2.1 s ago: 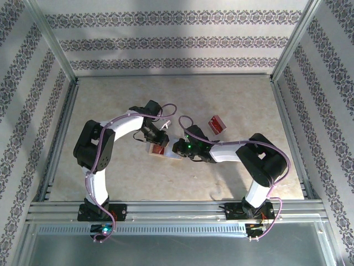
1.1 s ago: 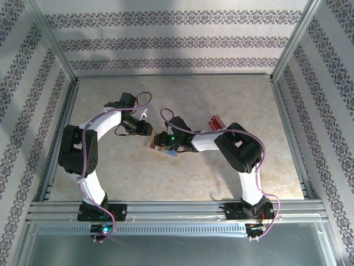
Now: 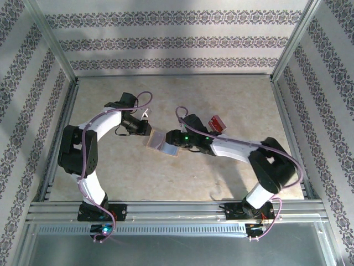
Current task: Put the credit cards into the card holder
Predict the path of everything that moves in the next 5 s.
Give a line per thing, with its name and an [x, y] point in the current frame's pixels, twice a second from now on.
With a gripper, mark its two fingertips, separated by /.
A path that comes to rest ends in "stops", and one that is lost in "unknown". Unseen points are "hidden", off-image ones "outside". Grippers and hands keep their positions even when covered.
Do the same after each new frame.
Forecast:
robot's left gripper: [149, 134]/[151, 134] [158, 137]/[159, 137] [182, 125]/[182, 125] [206, 130]/[206, 130] [206, 135]/[206, 135] stops
robot's right gripper: [167, 138]/[172, 140] [199, 135]/[211, 138] [223, 135]/[240, 140] [220, 124]/[238, 126] [218, 120]/[232, 120] [217, 122]/[229, 122] [217, 125]/[229, 124] [219, 126]/[232, 125] [219, 125]/[232, 124] [219, 128]/[231, 127] [220, 128]/[231, 127]

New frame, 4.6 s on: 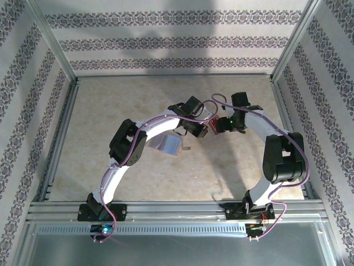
red credit card: [216, 125] [217, 124] [217, 124] [217, 123] [218, 122] [219, 121] [217, 121] [212, 124] [202, 129] [180, 140] [168, 148]
robot's left gripper: [204, 135]/[204, 135] [204, 135]/[204, 135] [204, 135]/[204, 135] [204, 135]/[204, 135] [204, 135]/[204, 135] [204, 135]/[204, 135] [204, 135]/[204, 135] [201, 131]/[203, 132] [162, 123]/[162, 123] [155, 134]/[155, 134] [152, 137]/[152, 137]
robot's right gripper: [220, 128]/[231, 127] [220, 128]/[231, 127] [221, 127]/[231, 126] [222, 126]/[229, 125] [222, 125]/[226, 125] [223, 124]/[224, 124] [222, 121]/[223, 121] [225, 119]/[225, 119] [203, 134]/[203, 134] [179, 146]/[179, 147] [169, 151]/[169, 151]

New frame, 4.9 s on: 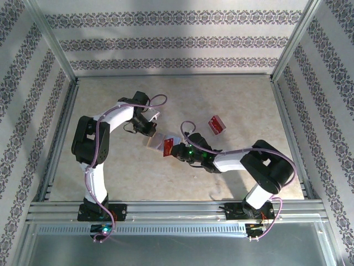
robot's right gripper: [171, 151]/[171, 151] [169, 152]/[169, 152] [170, 154]/[170, 154] [168, 155]/[168, 155] [168, 153]/[168, 153] [168, 156]/[168, 156] [167, 154]/[168, 154] [167, 150]/[167, 150] [166, 146]/[166, 146] stops

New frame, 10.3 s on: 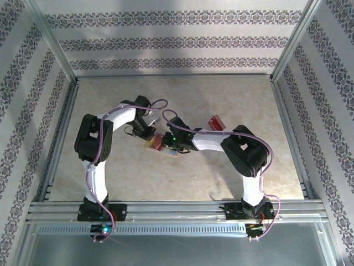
robot's left gripper: [150, 140]/[150, 140] [150, 140]/[150, 140] [149, 139]/[151, 140] [156, 135]/[160, 138] [162, 144]/[167, 147] [162, 144]/[163, 145] stops
robot's right gripper: [163, 144]/[166, 145] [161, 143]/[162, 143] [161, 142]/[164, 143] [178, 145]/[180, 146] [177, 144]/[178, 144] [176, 144]/[177, 145] [174, 145]/[176, 146] [174, 136]/[177, 138] [172, 130]/[176, 132] stops

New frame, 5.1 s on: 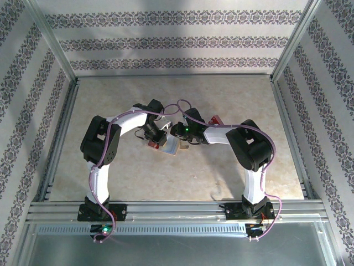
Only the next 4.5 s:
robot's left gripper: [161, 144]/[163, 145] [161, 144]/[163, 145] [161, 144]/[163, 145] [161, 144]/[163, 145] [161, 144]/[164, 145] [155, 129]/[160, 132] [144, 126]/[151, 128] [143, 126]/[150, 128] [147, 129]/[150, 130] [156, 125]/[159, 127]
robot's right gripper: [172, 132]/[174, 134] [171, 134]/[173, 135] [169, 137]/[171, 138] [169, 137]/[173, 139] [172, 139]/[172, 139] [170, 138]/[170, 138] [160, 131]/[161, 131] [154, 127]/[156, 129] [156, 128]/[158, 130] [184, 114]/[196, 117]

